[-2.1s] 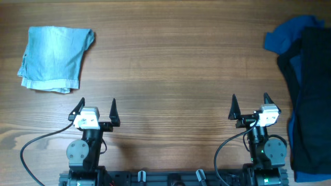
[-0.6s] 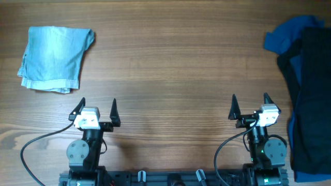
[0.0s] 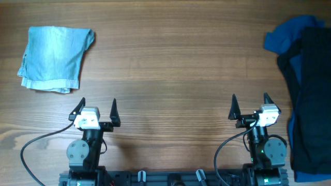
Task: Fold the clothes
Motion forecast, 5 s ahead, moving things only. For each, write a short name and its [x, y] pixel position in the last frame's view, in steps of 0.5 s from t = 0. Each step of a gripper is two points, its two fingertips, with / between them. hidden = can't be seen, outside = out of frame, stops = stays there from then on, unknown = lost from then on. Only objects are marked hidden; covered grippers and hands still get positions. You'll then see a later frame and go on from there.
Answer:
robot's right gripper: [234, 95]/[263, 93] [234, 95]/[263, 93] [234, 95]/[263, 93] [235, 95]/[264, 93] [230, 97]/[258, 93] [244, 70]/[278, 65] [240, 20]/[274, 13] [277, 10]/[302, 13] [304, 27]/[324, 34] [306, 31]/[326, 38] [298, 35]/[318, 41]

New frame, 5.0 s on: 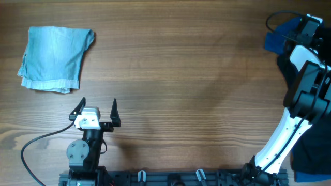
black shorts: [317, 98] [317, 98] [317, 98] [317, 98] [297, 89] [201, 60] stops
robot's left gripper: [85, 98]/[113, 99] [85, 98]/[113, 99] [85, 98]/[113, 99] [85, 98]/[113, 99] [85, 98]/[113, 99] [85, 98]/[113, 99] [85, 98]/[113, 99] [85, 98]/[113, 99] [83, 90]/[113, 94] [101, 31]/[128, 32] [137, 48]/[138, 49]
robot's right gripper: [298, 35]/[318, 41] [303, 37]/[317, 41] [306, 38]/[324, 44] [323, 34]/[327, 36] [269, 16]/[269, 16] [126, 58]/[133, 56] [175, 42]/[188, 41] [234, 50]/[257, 59] [237, 44]/[260, 53] [238, 39]/[260, 49] [238, 39]/[260, 49]

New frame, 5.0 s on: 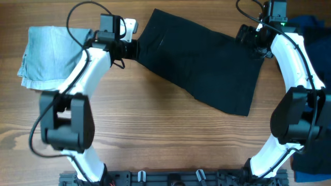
black shorts: [201, 60] [201, 60] [199, 63] [197, 65] [191, 70] stops
robot's left gripper: [137, 48]/[138, 49] [146, 49]/[146, 49] [141, 60]/[141, 60] [137, 73]/[137, 73] [134, 77]/[138, 76] [127, 25]/[147, 23] [127, 34]/[144, 32] [131, 34]/[145, 34] [138, 34]/[143, 34] [140, 36]/[140, 36] [140, 37]/[141, 37]

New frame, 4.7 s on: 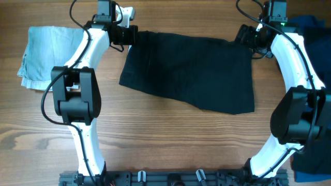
black shorts: [191, 70] [191, 70] [191, 70] [191, 70] [191, 70] [191, 70] [192, 67] [192, 64] [188, 67] [188, 72] [186, 80]
robot's left gripper: [140, 37]/[140, 37] [140, 37]/[141, 37] [139, 37]/[142, 37] [139, 37]/[142, 37] [139, 37]/[142, 37] [139, 37]/[142, 37] [140, 36]/[140, 36] [130, 30]/[130, 30] [117, 44]/[117, 44] [117, 73]/[117, 73] [116, 97]/[116, 97]
robot's right gripper: [238, 39]/[260, 49] [238, 35]/[261, 44] [253, 44]/[269, 46] [249, 53]/[262, 54] [247, 49]/[256, 49] [245, 52]/[253, 52] [248, 53]/[248, 53] [258, 41]/[259, 41] [253, 67]/[253, 67] [263, 85]/[263, 85] [246, 121]/[246, 121]

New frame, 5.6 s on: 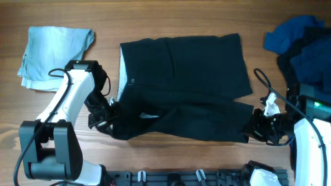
black shorts: [182, 88] [180, 97] [179, 102] [179, 102] [179, 102] [179, 102] [178, 101] [168, 97] [164, 96] stops
robot's left gripper: [115, 136]/[122, 133] [106, 109]/[131, 98] [122, 75]/[129, 72] [124, 82]/[132, 79] [125, 83]/[132, 80] [129, 85]/[131, 84] [131, 82]/[131, 82] [113, 78]/[113, 78] [110, 81]/[110, 81] stops
robot's right gripper: [240, 130]/[242, 131] [236, 102]/[258, 112] [240, 68]/[262, 76] [241, 68]/[263, 76] [242, 66]/[264, 73] [242, 66]/[264, 73] [242, 66]/[264, 73] [242, 66]/[264, 73] [246, 66]/[261, 69] [232, 69]/[242, 70] [221, 72]/[231, 71]

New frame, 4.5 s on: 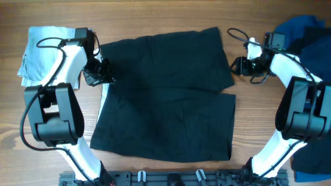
robot's left gripper: [110, 81]/[110, 81] [110, 81]/[110, 81] [110, 81]/[110, 81] [110, 81]/[110, 81] [110, 81]/[110, 81] [102, 82]/[102, 82] [97, 83]/[104, 80] [106, 57]/[112, 53] [113, 59]/[117, 57] [108, 44]/[108, 44] [116, 47]/[116, 47]
robot's right gripper: [230, 69]/[241, 70] [221, 71]/[230, 70] [217, 69]/[226, 69] [215, 75]/[225, 75] [215, 76]/[226, 76] [217, 74]/[228, 74] [216, 70]/[228, 69] [226, 66]/[227, 66] [227, 78]/[228, 78] [217, 28]/[218, 28] [199, 37]/[199, 37]

